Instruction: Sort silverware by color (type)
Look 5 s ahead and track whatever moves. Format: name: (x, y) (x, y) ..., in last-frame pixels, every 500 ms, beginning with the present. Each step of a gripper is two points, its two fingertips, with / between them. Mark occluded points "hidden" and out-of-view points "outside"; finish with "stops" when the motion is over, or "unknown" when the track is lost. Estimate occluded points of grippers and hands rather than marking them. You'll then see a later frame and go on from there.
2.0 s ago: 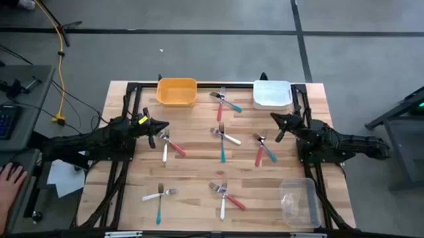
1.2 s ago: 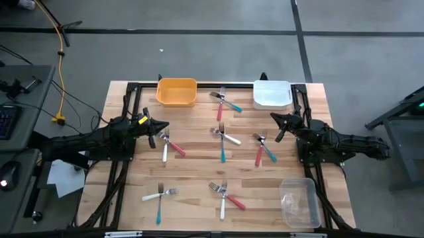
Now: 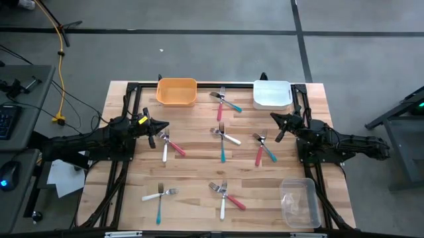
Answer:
white-handled fork: (226, 136) (226, 136) (226, 136) (226, 136) (226, 136) (226, 136) (226, 136) (226, 136) (225, 132) (206, 104) (189, 93)
robot's right gripper: (270, 114)/(270, 114) (269, 116)/(269, 116) (271, 114)/(271, 114) (253, 117)/(253, 117) (231, 128)/(232, 127) (226, 139)/(229, 133) (226, 137)/(228, 135) (227, 137)/(228, 135) (223, 133)/(224, 131) (201, 106)/(203, 104) (188, 93)/(189, 92)

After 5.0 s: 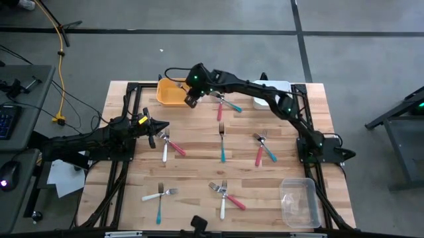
white-handled fork: (189, 93) (189, 93) (188, 93) (188, 93) (189, 95) (185, 97) hidden hidden hidden (184, 100) (184, 100)
robot's right gripper: (188, 93)/(189, 92) (181, 89)/(182, 87) (182, 91)/(183, 90) (183, 94)/(184, 93) (184, 96)/(185, 94) (183, 96)/(186, 93) (183, 90)/(184, 90) (174, 103)/(174, 103) (170, 114)/(170, 114) (183, 124)/(183, 124) (213, 132)/(213, 132)

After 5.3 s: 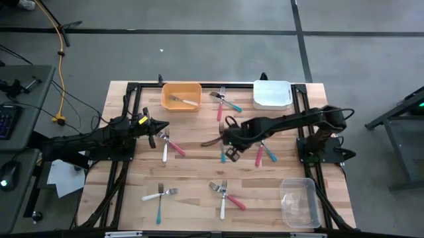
teal-handled fork: (265, 147) (265, 147) (265, 147) (265, 146) (264, 145) (265, 157) (266, 173) hidden hidden hidden hidden
robot's right gripper: (238, 146)/(238, 146) (260, 148)/(262, 147) (258, 145)/(264, 141) (258, 142)/(262, 140) (260, 141)/(261, 141) (259, 142)/(259, 142) (269, 176)/(269, 176) (295, 197)/(295, 197) (295, 197)/(295, 197) (296, 194)/(296, 194) (292, 197)/(292, 197)

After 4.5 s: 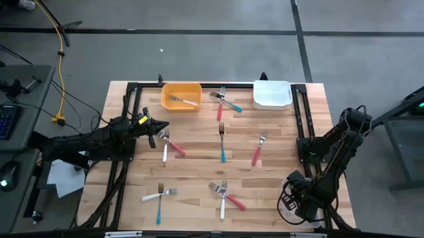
robot's right gripper: (296, 194)/(296, 194) (292, 197)/(292, 197) (294, 200)/(297, 199) (293, 200)/(294, 199) (267, 183)/(267, 182) (230, 186)/(231, 186) (222, 193)/(225, 189) (221, 194)/(224, 189) (219, 195)/(223, 189) (221, 194)/(223, 191) (219, 194)/(219, 194)

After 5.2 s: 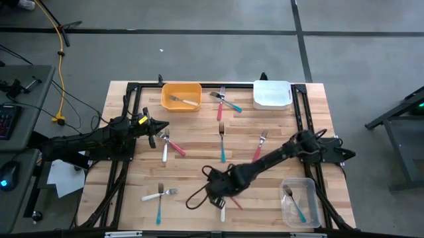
pink-handled fork: (228, 194) hidden hidden hidden (274, 97) (274, 97) (272, 98) stops
robot's right gripper: (221, 187)/(221, 187) (235, 141)/(235, 141) (259, 100)/(259, 100) (267, 92)/(267, 92) (266, 93)/(266, 93) (265, 96)/(265, 95) (266, 95)/(267, 92) (248, 92)/(249, 91) (227, 98)/(229, 96) (226, 102)/(230, 99) (229, 104)/(232, 100)

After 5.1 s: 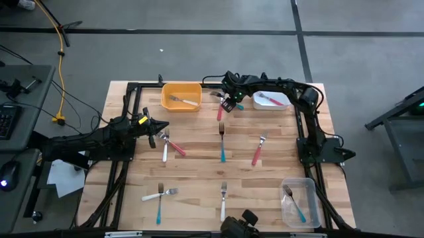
teal-handled fork: (227, 100) (227, 100) (227, 100) (230, 106) (246, 135) (279, 166) (297, 191) (300, 197) (301, 199) (300, 195) (298, 198)
robot's right gripper: (229, 104)/(232, 100) (231, 105)/(233, 102) (232, 106)/(233, 105) (231, 108)/(231, 108) (247, 141)/(248, 140) (281, 176)/(282, 176) (297, 202)/(298, 202) (308, 210)/(309, 210) (309, 212)/(310, 211) (306, 206)/(307, 205) (305, 208)/(308, 206)

